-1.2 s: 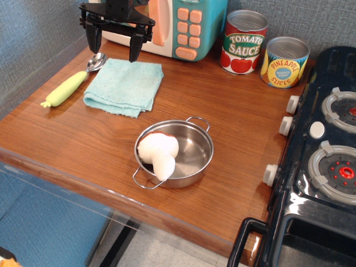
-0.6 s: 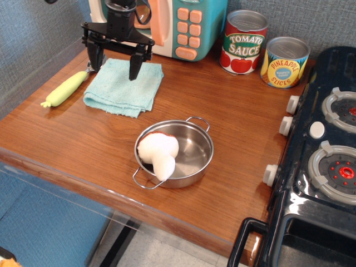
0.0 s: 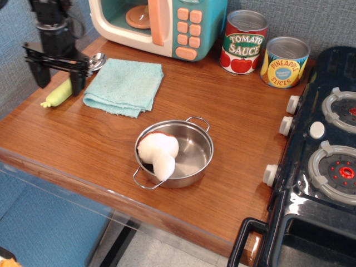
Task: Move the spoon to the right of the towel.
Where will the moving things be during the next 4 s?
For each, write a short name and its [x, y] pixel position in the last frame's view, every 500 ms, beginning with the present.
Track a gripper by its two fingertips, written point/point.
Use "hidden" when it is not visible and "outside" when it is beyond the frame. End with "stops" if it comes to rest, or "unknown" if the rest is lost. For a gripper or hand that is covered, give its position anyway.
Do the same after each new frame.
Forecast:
green-handled spoon: [74, 81] [74, 81] [69, 81] [69, 74] [123, 68] [166, 88] [172, 96] [174, 100] [175, 99]
black robot gripper: [43, 87]/[76, 96] [40, 89]/[70, 97] [43, 94]/[67, 101] [50, 90]/[68, 95] [105, 86]/[124, 92] [147, 106]/[167, 112] [148, 108]/[175, 116] [143, 103]/[179, 114] [139, 94]/[176, 106]

